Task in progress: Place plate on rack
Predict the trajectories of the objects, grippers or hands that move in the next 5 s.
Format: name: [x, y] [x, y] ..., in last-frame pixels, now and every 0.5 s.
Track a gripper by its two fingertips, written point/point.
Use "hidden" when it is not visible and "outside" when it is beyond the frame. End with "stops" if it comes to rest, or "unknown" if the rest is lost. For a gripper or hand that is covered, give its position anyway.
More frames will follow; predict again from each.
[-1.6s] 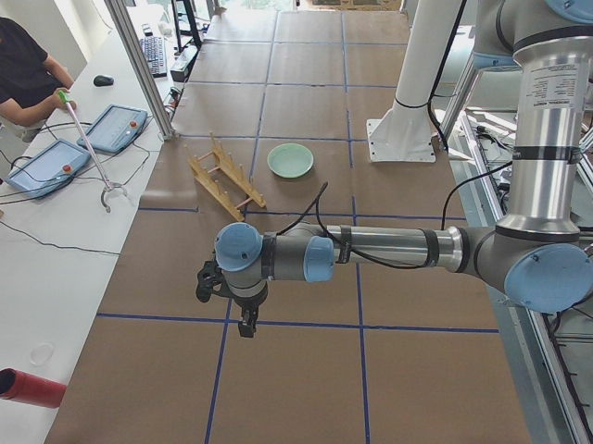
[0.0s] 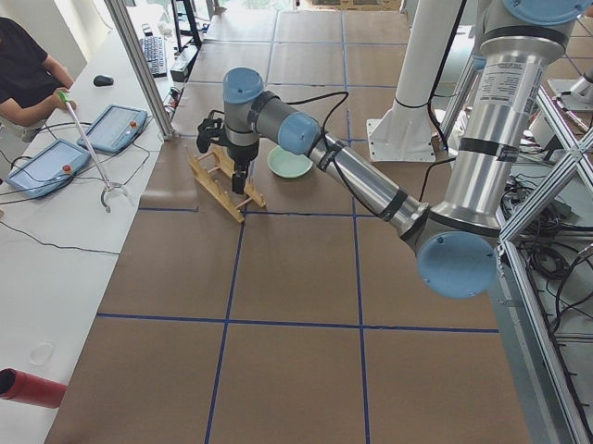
robot's left gripper: [240, 193]/[246, 168] [256, 150]/[259, 127] [271, 140]/[273, 121] [277, 136]/[280, 120] [287, 142]/[288, 128] [290, 152]/[290, 137] [292, 154]/[292, 140] [293, 153]/[293, 141] [293, 151]/[293, 144] stops

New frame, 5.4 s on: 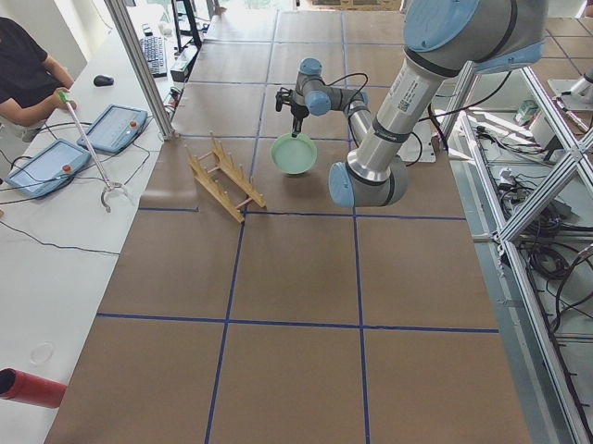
light green plate: [294, 154] [278, 132] [262, 110] [251, 97] [240, 98] [215, 102] [201, 110] [189, 119] [188, 125] [194, 131] [199, 136]
robot's left gripper: [293, 136]/[293, 136] [279, 109]/[279, 108] [262, 84]/[262, 83] [252, 72]/[252, 71] [242, 70]/[242, 69] [216, 77]/[216, 76] [190, 91]/[190, 90] [183, 99]/[183, 98] [187, 102]/[187, 101] [196, 111]/[195, 111] [200, 114]/[200, 114]

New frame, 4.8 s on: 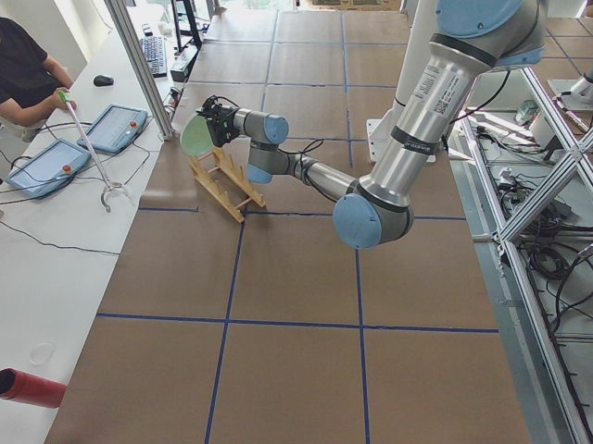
robot's left gripper: [199, 113]/[198, 112] [202, 120]/[201, 119] [201, 124]/[201, 124] [203, 130]/[199, 119] [208, 136]/[199, 113] [205, 134]/[200, 108] [203, 137]/[207, 111] [202, 162]/[213, 141] [189, 194]/[206, 178] [183, 229]/[204, 211] [215, 276]/[229, 249]

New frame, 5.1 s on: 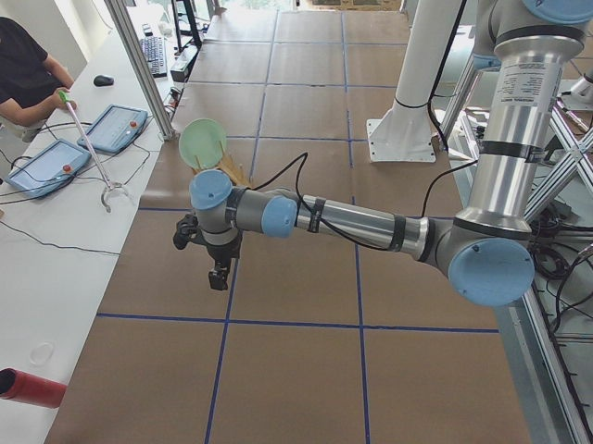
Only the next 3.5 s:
robot's left gripper: [224, 288]/[236, 259] [257, 340]/[266, 307] [265, 351]/[273, 316] [262, 331]/[270, 297] stops

